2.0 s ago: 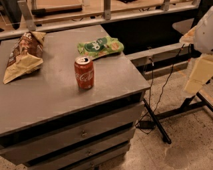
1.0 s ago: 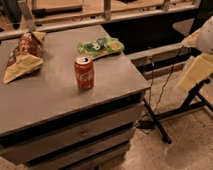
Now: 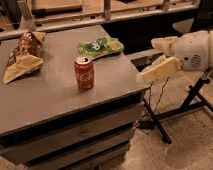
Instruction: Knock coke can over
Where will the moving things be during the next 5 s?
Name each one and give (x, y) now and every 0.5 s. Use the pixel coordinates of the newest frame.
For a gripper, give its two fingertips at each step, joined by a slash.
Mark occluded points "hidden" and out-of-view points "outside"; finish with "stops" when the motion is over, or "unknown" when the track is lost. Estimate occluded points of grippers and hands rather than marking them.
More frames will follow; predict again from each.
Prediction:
red Coca-Cola can: (85, 72) (85, 72) (85, 72) (85, 72) (85, 72) (85, 72) (85, 72) (85, 72) (83, 70) (80, 62) (78, 50)
robot gripper with yellow fingers: (137, 79)/(152, 42) (134, 76)/(148, 41) (124, 80)/(138, 44) (111, 87)/(125, 50) (98, 93)/(112, 56) (92, 92)/(108, 57) (85, 91)/(102, 58) (77, 86)/(93, 57) (72, 77)/(84, 55) (68, 65)/(76, 48) (66, 54)/(72, 37)

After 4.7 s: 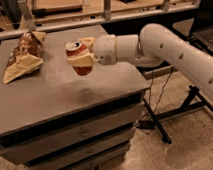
red Coca-Cola can: (79, 58) (78, 47) (76, 44) (72, 46) (67, 52) (67, 65) (69, 71) (70, 74) (72, 77) (73, 78) (74, 79)
robot gripper with yellow fingers: (67, 60)/(75, 44) (66, 50)/(71, 33) (65, 51)/(66, 32) (65, 58)/(59, 36) (62, 68)/(50, 45) (64, 80)/(51, 59) (67, 86)/(52, 66) (69, 89)/(54, 70) (73, 93)/(58, 74) (73, 93)/(59, 75) (74, 93)/(60, 75)

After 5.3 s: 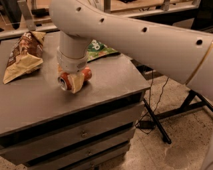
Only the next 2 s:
red Coca-Cola can: (75, 78) (70, 81) stops
robot gripper with yellow fingers: (74, 93)/(61, 75) (83, 98)/(55, 66) (88, 97)/(58, 59) (91, 94)/(65, 55) (94, 90)/(72, 50)

